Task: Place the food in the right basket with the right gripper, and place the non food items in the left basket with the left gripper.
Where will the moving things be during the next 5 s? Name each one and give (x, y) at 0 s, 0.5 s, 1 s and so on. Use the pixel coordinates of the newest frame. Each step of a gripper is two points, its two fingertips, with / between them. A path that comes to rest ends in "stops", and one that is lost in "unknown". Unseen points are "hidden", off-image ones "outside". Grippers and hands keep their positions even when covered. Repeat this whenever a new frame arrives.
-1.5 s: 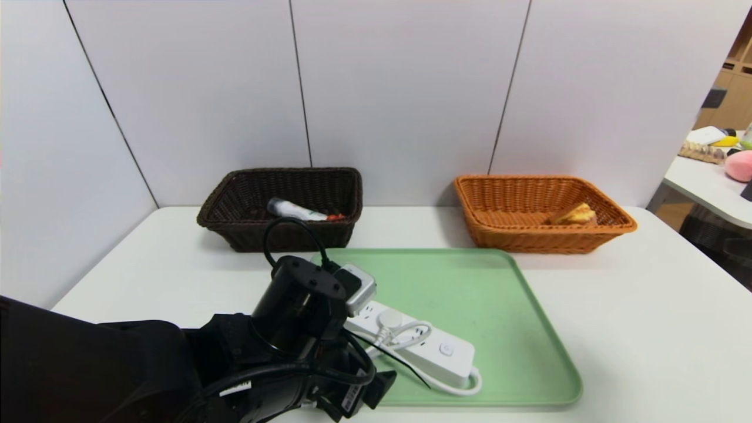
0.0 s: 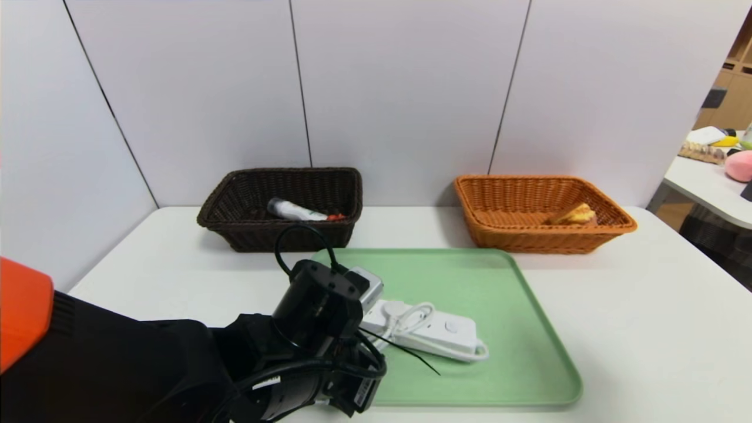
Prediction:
white power strip with cord: (411, 327) (410, 317) (409, 307) (407, 292) (405, 264) (393, 226) (361, 168) (326, 122) (301, 136) (302, 146) (304, 157)
robot's left gripper: (361, 343)/(381, 358) (373, 348)/(377, 351) (379, 342)/(383, 345) (378, 323)/(383, 326) (376, 317)/(381, 321) (368, 259)/(373, 262) (325, 203)/(330, 206) (293, 153)/(298, 155) (269, 160)/(273, 162) (269, 175)/(273, 177) (276, 172)/(280, 174)
robot's right gripper: (744, 246)/outside (751, 252)/outside outside outside outside (747, 289)/outside (746, 292)/outside (750, 298)/outside outside outside (751, 304)/outside

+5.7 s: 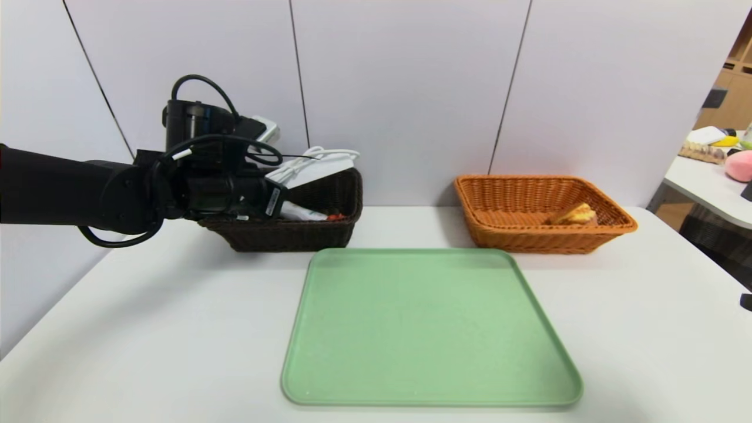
white power strip with cord: (308, 172) (296, 200) (293, 204) stops
robot's left gripper: (281, 187)/(284, 188) (274, 187)/(295, 196) (267, 177)/(301, 193) (237, 143)/(283, 162) (148, 191)/(209, 212) outside/(68, 284) outside outside outside outside outside
robot's right gripper: (745, 304)/outside (742, 304)/outside (739, 303)/outside (741, 284)/outside (740, 284)/outside (740, 339)/outside outside outside outside outside outside

